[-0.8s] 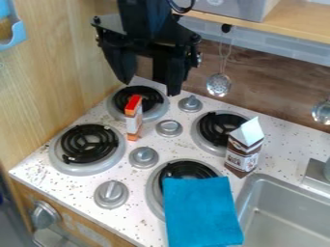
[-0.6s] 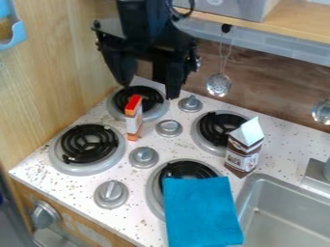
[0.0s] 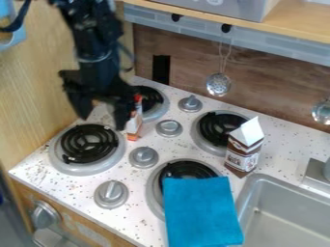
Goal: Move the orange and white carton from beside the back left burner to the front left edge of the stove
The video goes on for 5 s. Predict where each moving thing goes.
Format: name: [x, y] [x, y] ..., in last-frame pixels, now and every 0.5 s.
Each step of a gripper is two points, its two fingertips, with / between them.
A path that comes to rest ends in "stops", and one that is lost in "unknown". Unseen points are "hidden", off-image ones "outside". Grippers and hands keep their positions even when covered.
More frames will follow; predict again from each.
orange and white carton: [134, 118] [134, 118] [134, 118] [134, 118] [136, 118] [135, 118] [133, 113] [126, 105] [104, 115] [84, 135] [83, 153]
black robot gripper: [85, 120]/[120, 130] [87, 122]/[117, 130] [109, 119]/[136, 128] [118, 117]/[145, 127] [124, 119]/[144, 126] [125, 119]/[140, 125] [123, 116]/[136, 120] [113, 108]/[127, 111] [88, 117]/[102, 122] [65, 136]/[79, 141] [65, 155]/[77, 161]

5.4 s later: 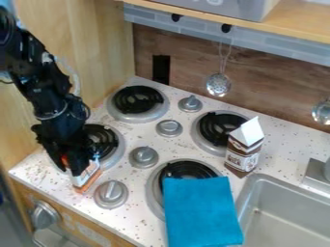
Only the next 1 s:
orange and white carton: [81, 167] [85, 170] [88, 170]
black robot gripper: [64, 171]/[76, 176] [69, 174]/[80, 180] [67, 174]/[84, 182]

